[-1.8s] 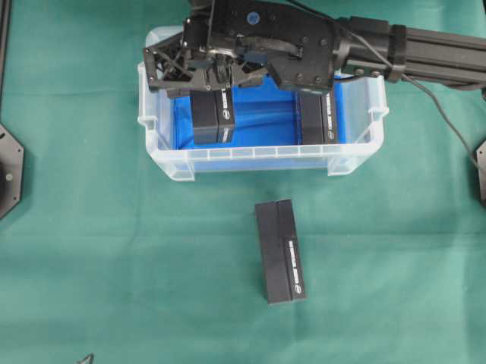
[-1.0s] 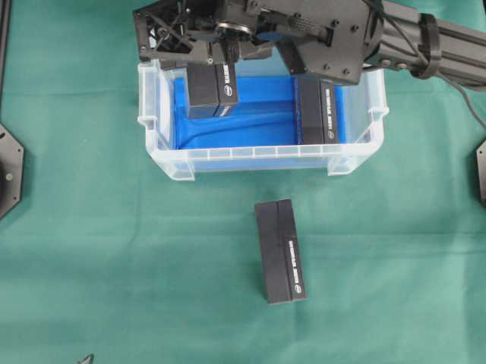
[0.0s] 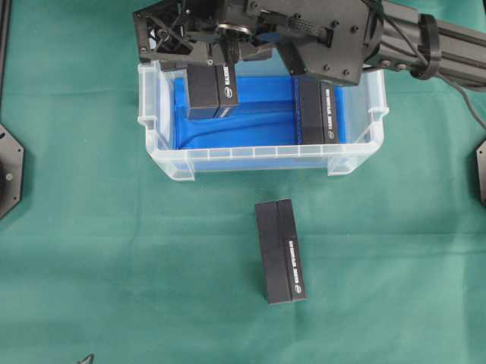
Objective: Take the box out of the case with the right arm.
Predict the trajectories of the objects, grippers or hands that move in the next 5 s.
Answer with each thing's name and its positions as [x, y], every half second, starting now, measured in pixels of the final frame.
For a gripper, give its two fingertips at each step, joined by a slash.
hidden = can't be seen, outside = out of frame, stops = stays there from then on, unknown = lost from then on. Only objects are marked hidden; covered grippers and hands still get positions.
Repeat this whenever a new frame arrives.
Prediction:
black box: [210, 61] [210, 62] [211, 63] [211, 98] [211, 156] [214, 203] [218, 222] [218, 221] [218, 232] [219, 254] [220, 263]
robot's right gripper: [178, 42]/[228, 41] [178, 42]/[228, 42] [178, 42]/[228, 42] [180, 57]/[229, 56] [177, 132]/[228, 131] [183, 205]/[235, 203] [185, 210]/[238, 208] [185, 210]/[238, 208] [187, 218]/[239, 215] [191, 243]/[237, 241] [197, 256]/[237, 257]

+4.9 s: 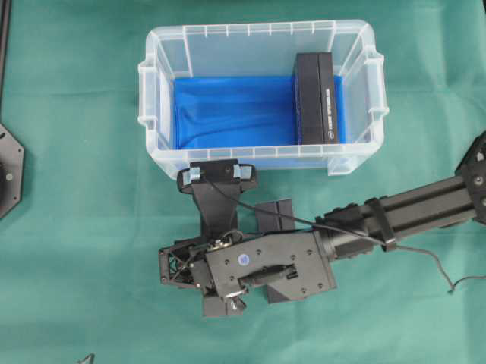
robot's right gripper: [200, 255]/[240, 256] [197, 257]/[237, 257] [193, 257]/[244, 257] [200, 241]/[255, 242] [201, 223]/[260, 220] [267, 210]/[328, 205] [384, 203]/[443, 202] [435, 189]/outside [427, 132]/[484, 128] [424, 75]/[481, 71] [422, 72]/[478, 68]

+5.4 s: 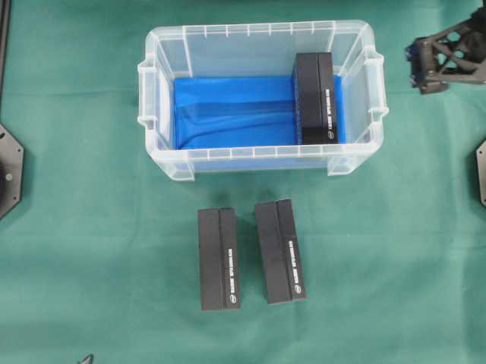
robot's right gripper: [411, 74]/[467, 71] [331, 80]/[385, 73] [301, 79]/[355, 71] [298, 78]/[353, 70] [296, 79]/[350, 70] [296, 79]/[350, 70] [296, 79]/[350, 70] [295, 89]/[348, 79] [287, 99]/[336, 91] [286, 101]/[333, 93] [298, 100]/[335, 94]

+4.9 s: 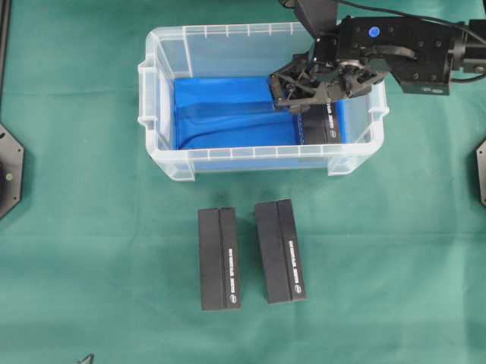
black box: [317, 99] [321, 97] [334, 83] [341, 54] [343, 46] [345, 45] [345, 44] [350, 62] [355, 85] [364, 184] [374, 230]
robot's right gripper: [298, 100]/[334, 94] [300, 100]/[338, 93] [312, 66]/[355, 59] [319, 34]/[367, 26] [324, 22]/[375, 15] [324, 23]/[375, 15] [324, 23]/[375, 15] [325, 23]/[375, 15] [331, 70]/[383, 65] [346, 170]/[400, 169] [354, 220]/[409, 218]

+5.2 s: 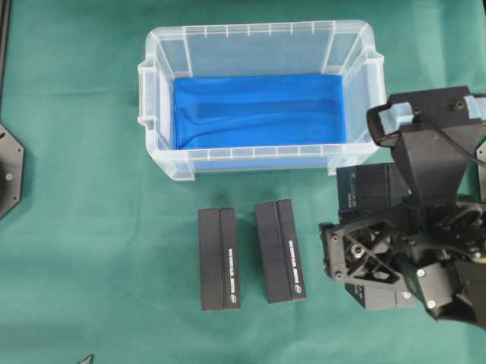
black box: [377, 236] [378, 236] [378, 236] [348, 253] [347, 259] [346, 255] stops
robot's right gripper: [357, 219]/[412, 218] [359, 219]/[414, 217] [360, 218]/[415, 217] [333, 240]/[377, 238] [335, 248]/[374, 249] [331, 247]/[382, 248] [328, 244]/[381, 246] [349, 221]/[412, 222] [360, 207]/[427, 209] [421, 187]/[484, 189] [453, 178]/outside

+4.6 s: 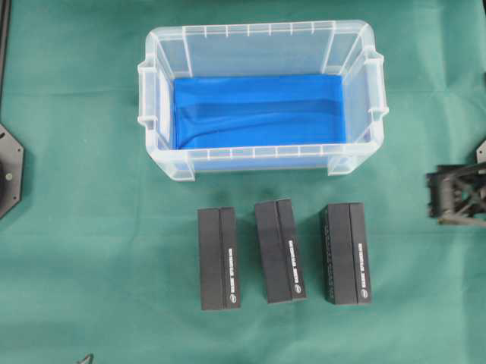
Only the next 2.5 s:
robot's right gripper: [438, 184]/outside [453, 173]/outside [446, 106]/outside [432, 85]/outside [432, 87]/outside unknown

